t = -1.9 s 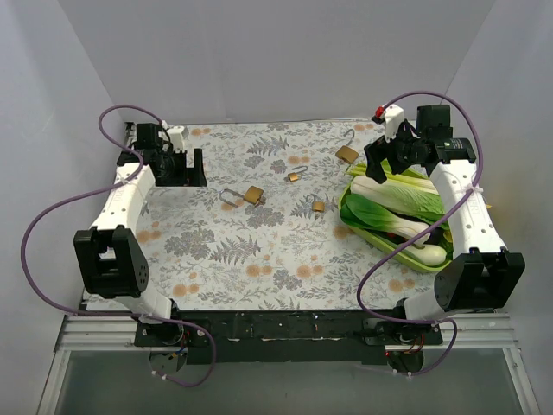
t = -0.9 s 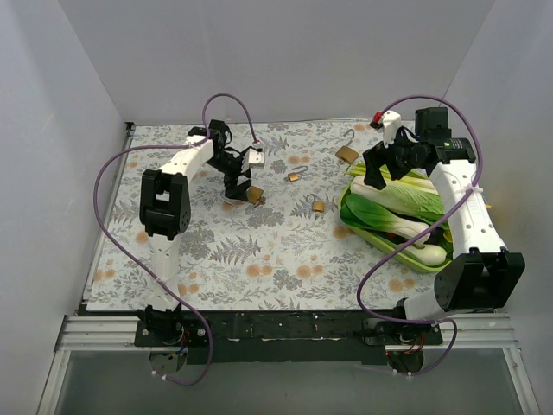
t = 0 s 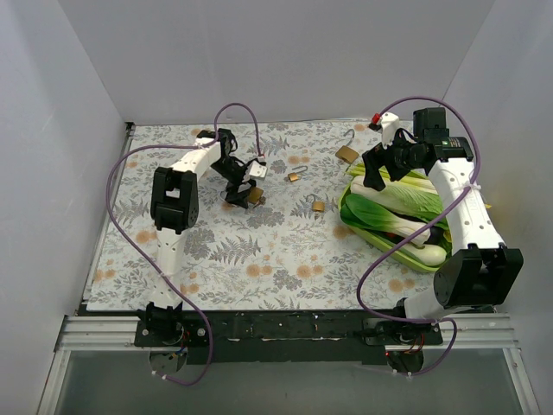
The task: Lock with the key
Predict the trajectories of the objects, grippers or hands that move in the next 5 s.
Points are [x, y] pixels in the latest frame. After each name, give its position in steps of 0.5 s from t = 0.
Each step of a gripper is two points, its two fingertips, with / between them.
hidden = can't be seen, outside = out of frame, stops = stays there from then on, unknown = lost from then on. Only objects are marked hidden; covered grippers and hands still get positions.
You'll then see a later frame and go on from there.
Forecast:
large brass padlock: [245, 196] [245, 216] [244, 210] [252, 212] [260, 214] [265, 216] [266, 217] [266, 219] [269, 211] [276, 192] [279, 186]
small silver keys: [261, 202] [262, 220] [263, 210] [272, 209] [282, 208] [288, 207] [289, 207] hidden hidden hidden hidden
robot's left gripper: [255, 188]/[248, 209] [253, 207]/[251, 222] [249, 201]/[250, 217] [262, 190]/[265, 207] [270, 195]/[273, 209] [273, 203]/[276, 213] [276, 206]/[279, 215] [281, 213]/[283, 221] [251, 179]/[261, 194] [237, 175]/[248, 197] [260, 196]/[263, 210]
robot's right gripper: [364, 183]/[385, 167] [353, 184]/[371, 169] [318, 183]/[331, 178] [285, 191]/[293, 192] [299, 208]/[304, 183] [292, 227]/[286, 193] [282, 226]/[277, 200] [277, 217]/[276, 212] [281, 208]/[281, 202] [287, 190]/[287, 186] [289, 192]/[289, 187]

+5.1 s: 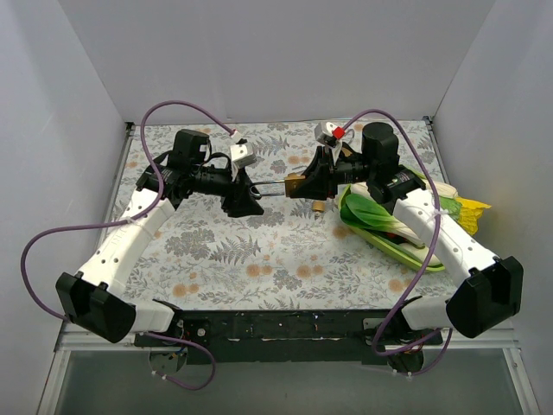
large brass padlock: [279, 186] [282, 190] [282, 194] [279, 198] [275, 203] [274, 204] [272, 205] [274, 196] [285, 137] [266, 139] [263, 137]
robot's left gripper: [261, 197]/[264, 210] [266, 203]/[267, 205] [269, 209]/[269, 210] [269, 213]/[270, 215] [268, 219]/[269, 221] [268, 220]/[268, 221] [265, 222]/[266, 224] [242, 173]/[255, 194] [232, 140]/[247, 134] [267, 145]/[278, 132] [269, 142]/[278, 128]
robot's right gripper: [289, 192]/[289, 187] [288, 196]/[287, 192] [287, 200]/[286, 196] [282, 204]/[281, 200] [278, 210]/[278, 207] [276, 211]/[275, 207] [277, 215]/[276, 211] [281, 202]/[281, 199] [286, 148]/[289, 145] [265, 144]/[269, 141] [262, 142]/[267, 139]

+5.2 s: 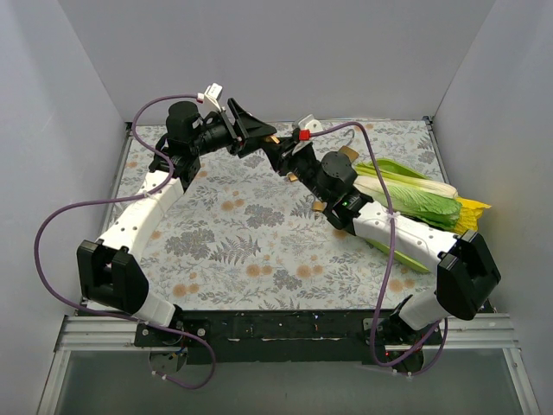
large brass padlock: [261, 136] [247, 132] [242, 135] [241, 138] [240, 139] [231, 142] [200, 148] [182, 169] [173, 183] stops
small silver keys: hidden [263, 146] [258, 151] [257, 155] [256, 156] [258, 161] [268, 172] [275, 178] [280, 181] [279, 180] [270, 182]
robot's left gripper: [270, 140]/[276, 129] [254, 133]/[259, 123] [247, 138]/[252, 128] [248, 142]/[253, 132] [248, 142]/[253, 132] [228, 137]/[233, 126] [198, 158]/[210, 150] [168, 182]/[184, 182] [166, 186]/[181, 186] [166, 186]/[185, 186] [186, 158]/[206, 156]
robot's right gripper: [263, 141]/[268, 137] [260, 152]/[276, 139] [256, 156]/[263, 147] [256, 154]/[260, 149] [258, 151]/[258, 151] [263, 163]/[263, 163] [274, 173]/[274, 173] [280, 178]/[280, 178] [284, 182]/[284, 182] [285, 180]/[285, 180] [275, 178]/[275, 178]

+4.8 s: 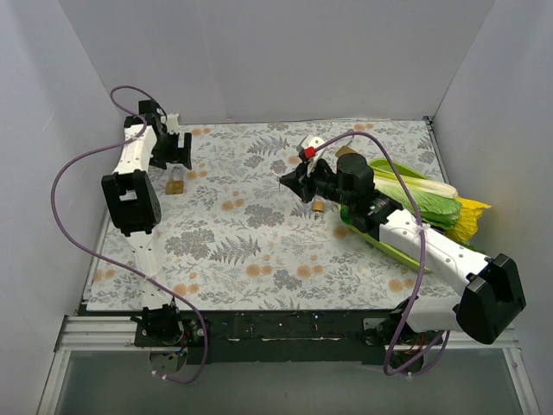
small silver keys: [277, 178] [259, 187] [259, 205] [261, 208] [261, 208] [262, 204] [230, 190] hidden hidden [200, 189] [198, 190]
robot's left gripper: [167, 169]/[191, 168] [230, 166]/[239, 180] [252, 183]/[253, 195] [256, 193]/[257, 200] [256, 197]/[257, 206] [260, 202]/[261, 203] [229, 183]/[230, 184] [199, 183]/[200, 184] [195, 195]/[196, 195] [197, 189]/[198, 189] [192, 170]/[216, 173]
robot's right gripper: [281, 178]/[281, 178] [265, 185]/[265, 185] [262, 200]/[262, 200] [262, 203]/[262, 203] [262, 202]/[262, 202] [262, 201]/[262, 200] [284, 195]/[291, 176] [287, 198]/[295, 178] stops

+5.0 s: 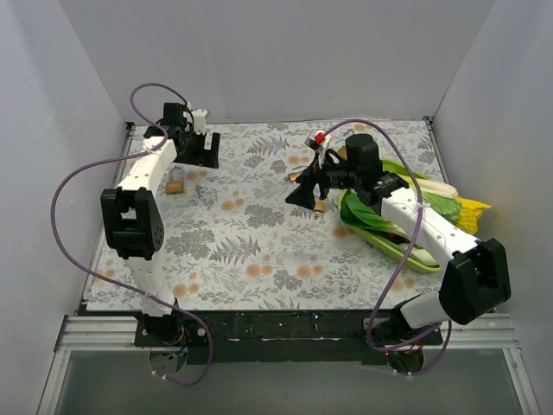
small brass padlock: [317, 205] [317, 205] [317, 205] hidden hidden [300, 216] [297, 216] hidden hidden hidden [273, 200]
robot's left gripper: [193, 164]/[218, 168] [203, 161]/[227, 165] [205, 168]/[229, 171] [206, 168]/[229, 171] [206, 169]/[229, 172] [207, 172]/[230, 174] [201, 171]/[226, 174] [197, 171]/[223, 174] [195, 172]/[222, 175] [210, 175]/[232, 179] [236, 191]/[243, 200]
robot's right gripper: [286, 198]/[296, 180] [292, 195]/[305, 181] [307, 213]/[315, 202] [311, 214]/[320, 203] [305, 213]/[309, 204] [295, 216]/[301, 201] [295, 215]/[309, 201] [298, 223]/[313, 211] [294, 220]/[307, 210] [295, 222]/[301, 216] [276, 203]/[278, 193]

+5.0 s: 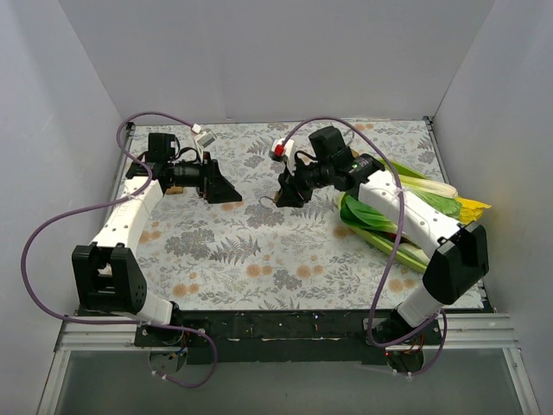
small brass padlock: [273, 200] [270, 207] [270, 207] [270, 209] [270, 210] [270, 209] [270, 210] [269, 212] stops
robot's left gripper: [235, 189]/[243, 197] [259, 207]/[261, 215] [263, 211]/[265, 214] [264, 212]/[265, 213] [263, 209]/[263, 209] [264, 206]/[264, 206] [263, 206]/[263, 207] [260, 204]/[261, 211] [260, 213]/[260, 217] stops
robot's right gripper: [277, 203]/[280, 194] [274, 212]/[276, 202] [273, 212]/[275, 200] [273, 218]/[276, 198] [285, 217]/[286, 192] [276, 225]/[275, 206] [272, 215]/[272, 212] [271, 220]/[271, 218] stops

